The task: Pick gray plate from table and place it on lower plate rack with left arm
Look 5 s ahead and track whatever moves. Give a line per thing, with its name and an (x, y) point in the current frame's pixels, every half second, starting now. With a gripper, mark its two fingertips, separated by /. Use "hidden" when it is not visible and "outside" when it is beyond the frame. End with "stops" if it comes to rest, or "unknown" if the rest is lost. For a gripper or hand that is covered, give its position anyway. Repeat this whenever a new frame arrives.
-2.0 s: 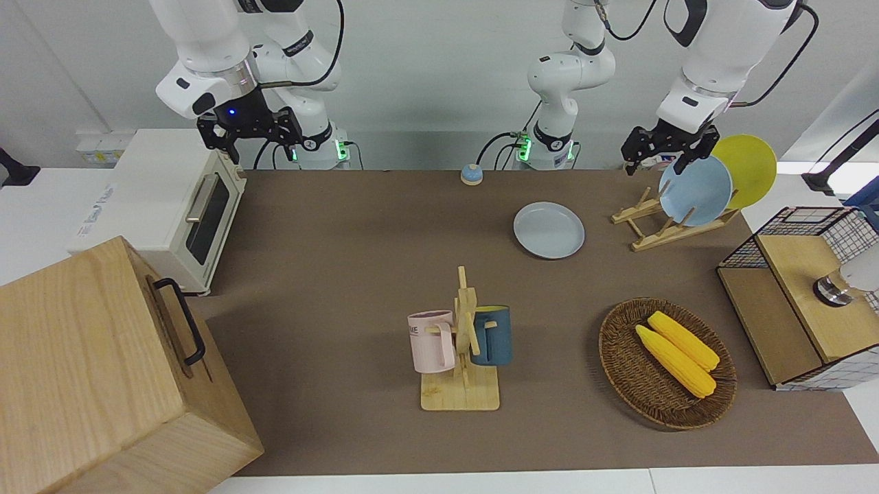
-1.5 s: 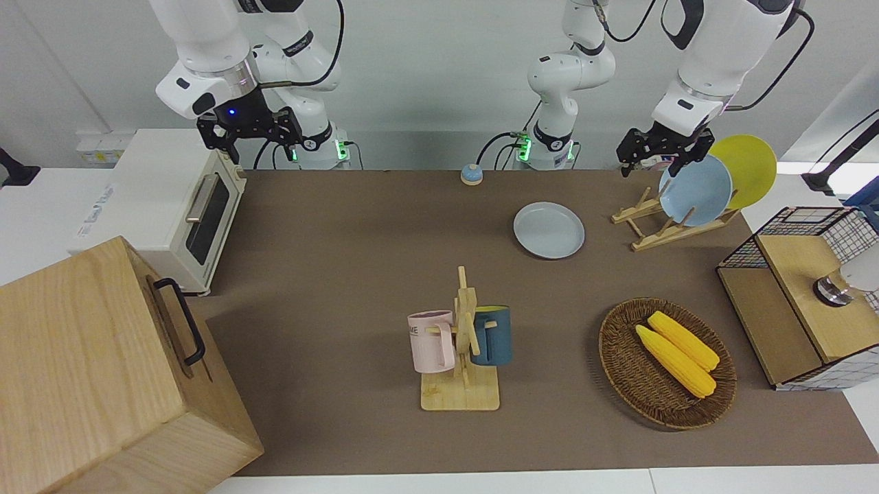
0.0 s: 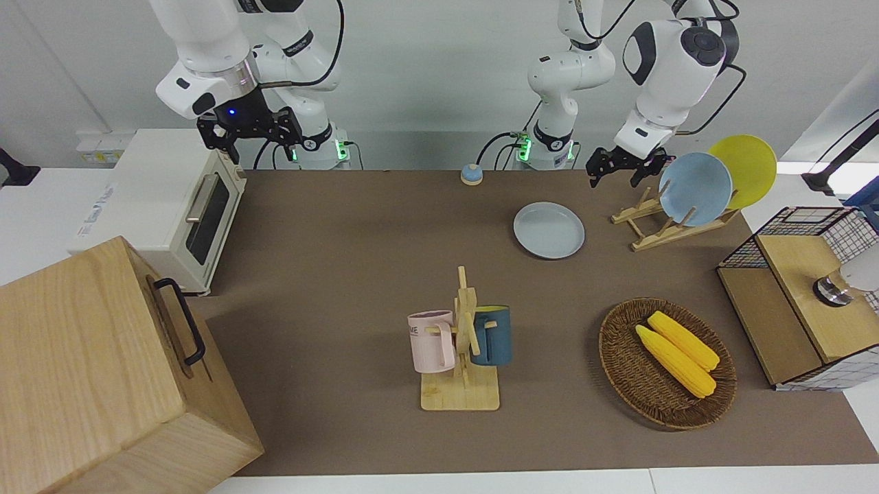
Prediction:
gray plate: (549, 229) (549, 229) (549, 229) (549, 229) (549, 229) (549, 229) (549, 229) (550, 230) (552, 232) (555, 232) (563, 218)
robot's left gripper: (595, 184)/(632, 184) (588, 198)/(623, 198) (581, 210)/(614, 209) (579, 216)/(611, 215) (576, 221)/(607, 220) (571, 226)/(601, 224) (571, 229)/(594, 228) (581, 230)/(583, 230) (582, 230)/(583, 230) (588, 228)/(589, 228) (598, 212)/(600, 212)

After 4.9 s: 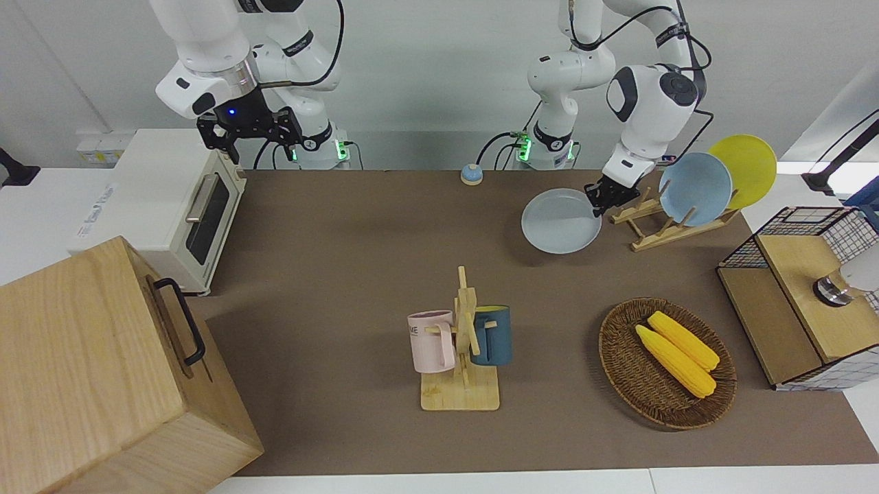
gray plate: (562, 221) (575, 200) (601, 191) (634, 186) (661, 185) (669, 189) (665, 197) (661, 201) (657, 205) stops
robot's left gripper: (597, 215)/(598, 215) (613, 193)/(614, 193) (633, 183)/(634, 182) (675, 171)/(676, 171) (700, 162)/(702, 162) (705, 164)/(706, 163) (697, 173)/(699, 172) (688, 182)/(690, 181) (686, 185)/(689, 184) (669, 192)/(702, 177) (657, 194)/(696, 178)

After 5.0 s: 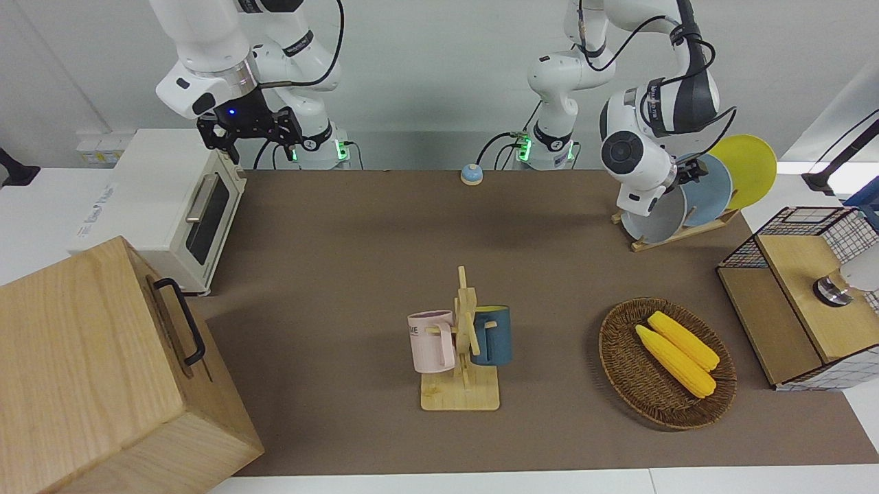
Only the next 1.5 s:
robot's left gripper: (657, 194)/(696, 178) (628, 195)/(670, 185) (604, 193)/(644, 189) (615, 183)/(657, 183)

